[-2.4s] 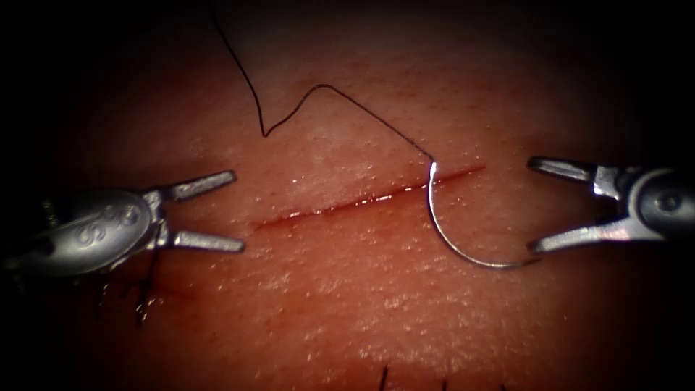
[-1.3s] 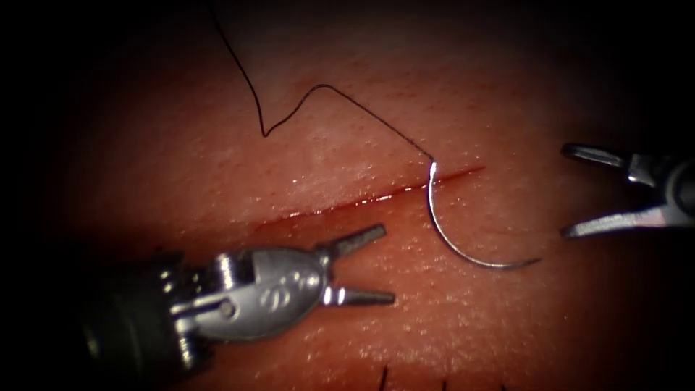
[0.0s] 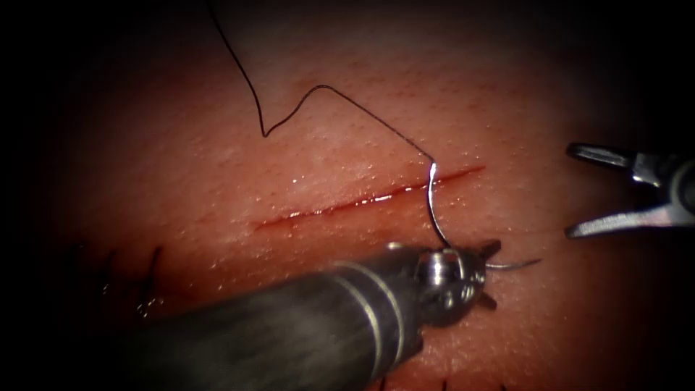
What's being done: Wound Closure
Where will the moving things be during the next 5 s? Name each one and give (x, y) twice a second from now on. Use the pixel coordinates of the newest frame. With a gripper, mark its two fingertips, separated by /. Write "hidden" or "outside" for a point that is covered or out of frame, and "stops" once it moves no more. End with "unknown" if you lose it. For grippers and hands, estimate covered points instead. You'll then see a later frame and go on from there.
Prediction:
curved suture needle: (458, 237) (459, 240) (406, 247) (298, 215) (293, 206) (286, 211) (283, 217) (285, 227) (286, 227) (297, 221) (336, 221)
black suture thread: (301, 100) (305, 102) (267, 102) (223, 73) (242, 50) (250, 45) (255, 43) (256, 46) (257, 45) (267, 46) (317, 57)
left gripper: (497, 245)/(494, 305) (496, 248)/(492, 301) (453, 269)/(453, 287) (328, 248)/(325, 265) (317, 252)/(313, 269) (310, 264)/(305, 283) (306, 274)/(301, 294) (306, 284)/(302, 305) (306, 281)/(300, 309) (296, 251)/(284, 324) (263, 191)/(246, 336)
right gripper: (568, 150)/(567, 232) (568, 150)/(567, 232) (561, 149)/(560, 231) (493, 142)/(486, 223) (412, 146)/(413, 191) (353, 151)/(351, 186) (303, 164)/(297, 192) (262, 181)/(255, 209) (251, 189)/(247, 213) (259, 193)/(258, 200) (296, 179)/(297, 193)

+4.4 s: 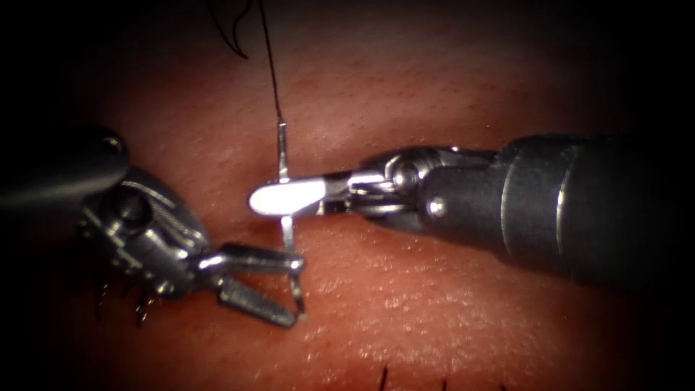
curved suture needle: (289, 220) (328, 221) (379, 219) (362, 164) (322, 143) (293, 130) (283, 128) (274, 124) (273, 131) (287, 148) (288, 163)
black suture thread: (257, 43) (307, 55) (356, 67) (352, 48) (291, 51) (251, 54) (241, 56) (229, 59) (219, 68) (261, 61) (264, 62)
left gripper: (303, 263)/(292, 321) (270, 203)/(253, 334) (279, 209)/(281, 307) (292, 237)/(294, 249) (306, 242)/(309, 252) (315, 247)/(317, 256) (314, 252)/(316, 259) (311, 256)/(313, 264) (304, 260)/(306, 268) (283, 262)/(285, 270) (278, 260)/(280, 269)
right gripper: (252, 195)/(250, 202) (288, 182)/(289, 194) (337, 165)/(339, 184) (323, 105)/(325, 125) (285, 92)/(286, 113) (258, 83)/(259, 106) (248, 82)/(249, 105) (239, 81)/(240, 103) (238, 96)/(240, 116) (260, 122)/(259, 140) (263, 138)/(260, 158)

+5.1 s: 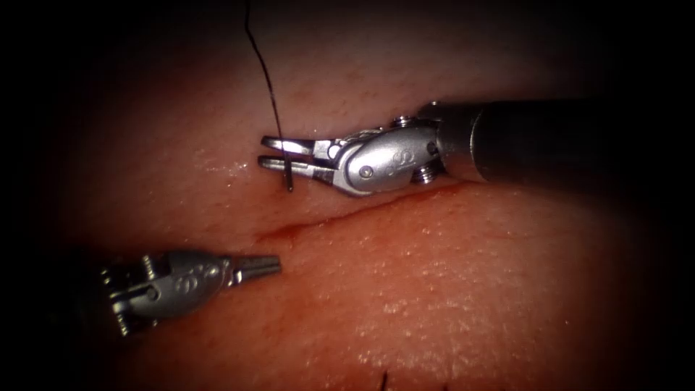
curved suture needle: (287, 166) (291, 176) (293, 191) (290, 222) (288, 184) (279, 170) (274, 166) (276, 166) (258, 165) (259, 177) (260, 183)
black suture thread: (262, 63) (266, 68) (265, 76) (257, 93) (266, 75) (245, 58) (231, 46) (223, 41) (189, 47) (187, 55) (188, 59)
left gripper: (278, 260)/(280, 268) (278, 258)/(279, 267) (278, 258)/(279, 267) (280, 259)/(281, 269) (294, 261)/(295, 270) (307, 259)/(308, 267) (315, 255)/(316, 264) (309, 265)/(309, 275) (304, 269)/(305, 278) (300, 274)/(302, 283) (298, 278)/(298, 287)
right gripper: (262, 141)/(260, 161) (266, 150)/(263, 172) (269, 165)/(266, 186) (269, 197)/(269, 216) (262, 173)/(264, 193) (247, 145)/(248, 164) (245, 122)/(242, 138) (243, 127)/(241, 136) (217, 131)/(215, 141) (226, 152)/(224, 161) (228, 162)/(227, 171)

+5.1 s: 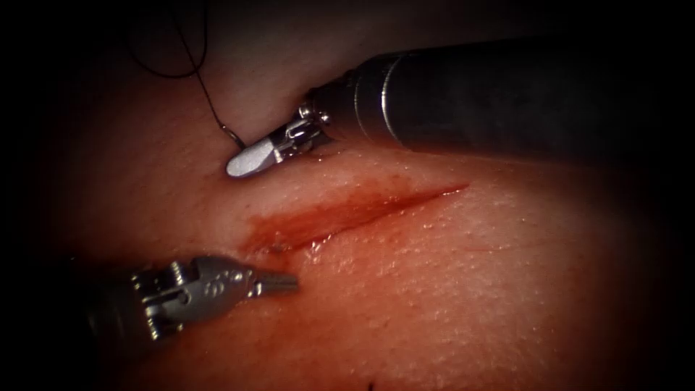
curved suture needle: (261, 184) (268, 176) (277, 182) (277, 182) (278, 181) (274, 180) (272, 179) (282, 195) (288, 213) (291, 208) (289, 201)
black suture thread: (188, 60) (203, 49) (228, 47) (231, 46) (235, 46) (227, 48) (209, 45) (212, 44) (213, 51) stops
left gripper: (298, 279)/(298, 288) (286, 282)/(287, 291) (286, 282)/(287, 291) (287, 283)/(288, 292) (288, 284)/(288, 294) (289, 283)/(289, 293) (290, 284)/(290, 294) (291, 284)/(291, 294) (289, 283)/(289, 291) (296, 279)/(297, 288) (290, 256)/(295, 277)
right gripper: (228, 164)/(227, 173) (202, 123)/(211, 154) (230, 110)/(239, 157) (236, 112)/(240, 149) (243, 114)/(241, 140) (239, 114)/(236, 134) (233, 118)/(230, 133) (247, 140)/(243, 160) (250, 157)/(247, 194) (308, 109)/(311, 150) (343, 94)/(347, 133)

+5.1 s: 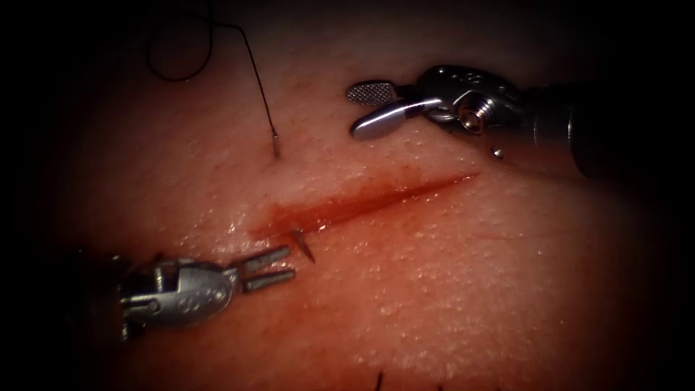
curved suture needle: (289, 200) (290, 201) (290, 203) (291, 204) (294, 241) (296, 278) (290, 240) (281, 183) (273, 126) (307, 181) (323, 198)
black suture thread: (212, 53) (212, 56) (213, 60) (213, 63) (230, 67) (246, 72) (250, 76) (250, 80) (251, 85) (269, 116) (276, 125)
left gripper: (288, 251)/(294, 274) (299, 246)/(305, 268) (311, 241)/(316, 261) (323, 237)/(327, 255) (321, 260)/(323, 277) (320, 283)/(319, 299) (318, 257)/(318, 276) (317, 219)/(318, 243) (316, 180)/(318, 210) (345, 242)/(347, 262) (361, 258)/(362, 277)
right gripper: (347, 93)/(352, 133) (352, 102)/(355, 132) (357, 112)/(358, 132) (362, 121)/(361, 131) (361, 125)/(360, 135) (360, 128)/(359, 138) (365, 131)/(364, 145) (371, 134)/(372, 153) (378, 137)/(379, 161) (354, 149)/(356, 173) (328, 165)/(329, 187)

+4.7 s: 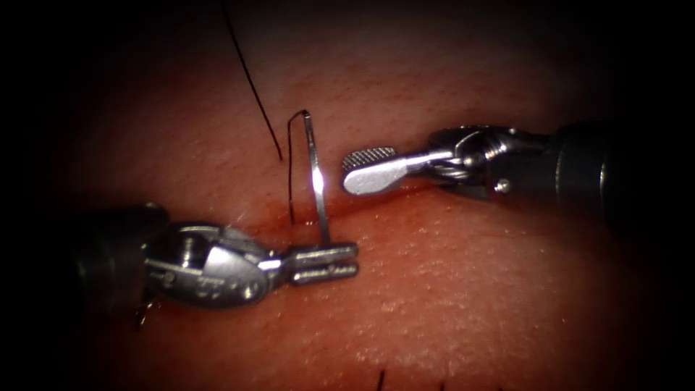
curved suture needle: (319, 191) (326, 202) (331, 210) (332, 213) (342, 197) (352, 182) (355, 191) (350, 213) (306, 222) (303, 204) (289, 181)
black suture thread: (276, 124) (276, 125) (277, 126) (277, 126) (280, 123) (289, 115) (293, 120) (285, 129) (258, 128) (253, 129) (249, 126)
left gripper: (356, 251)/(357, 269) (364, 263)/(365, 282) (370, 271)/(371, 289) (373, 273)/(374, 291) (313, 226)/(334, 345) (266, 220)/(273, 258) (287, 229)/(288, 237) (286, 224)/(286, 231) (276, 228)/(275, 237) (286, 232)/(285, 241) (283, 230)/(282, 239)
right gripper: (343, 162)/(344, 186) (317, 168)/(319, 188) (301, 179)/(302, 193) (298, 192)/(297, 199) (310, 173)/(309, 181) (319, 144)/(320, 155) (320, 146)/(323, 159) (315, 166)/(317, 180) (267, 169)/(269, 190) (273, 148)/(273, 168) (264, 119)/(263, 141)

